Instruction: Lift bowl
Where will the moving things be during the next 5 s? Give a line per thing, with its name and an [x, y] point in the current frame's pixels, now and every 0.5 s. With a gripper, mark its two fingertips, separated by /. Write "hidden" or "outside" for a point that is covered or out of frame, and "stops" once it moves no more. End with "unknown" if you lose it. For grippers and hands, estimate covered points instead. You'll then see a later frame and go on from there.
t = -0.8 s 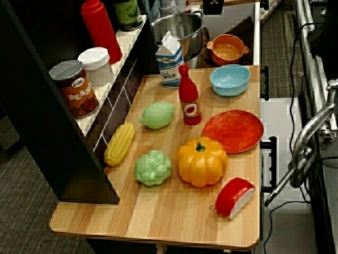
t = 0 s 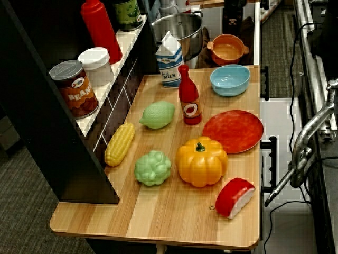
black robot gripper: [231, 33]/[231, 19] [229, 47]/[229, 32] [227, 60]/[226, 45] [224, 71]/[224, 55] [222, 78]/[222, 62] [220, 81]/[219, 65] [218, 84]/[217, 68] [224, 89]/[223, 73] [230, 95]/[228, 78] [232, 97]/[231, 81] [233, 95]/[233, 82]

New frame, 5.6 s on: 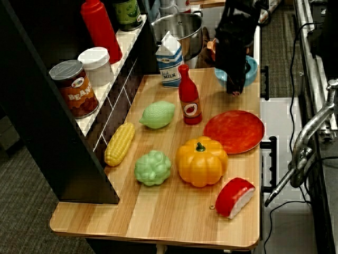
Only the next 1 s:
light blue bowl: [236, 71] [226, 37] [215, 3]
black robot gripper: [234, 94]/[234, 83] [224, 60]/[224, 48] [214, 25]/[214, 14]

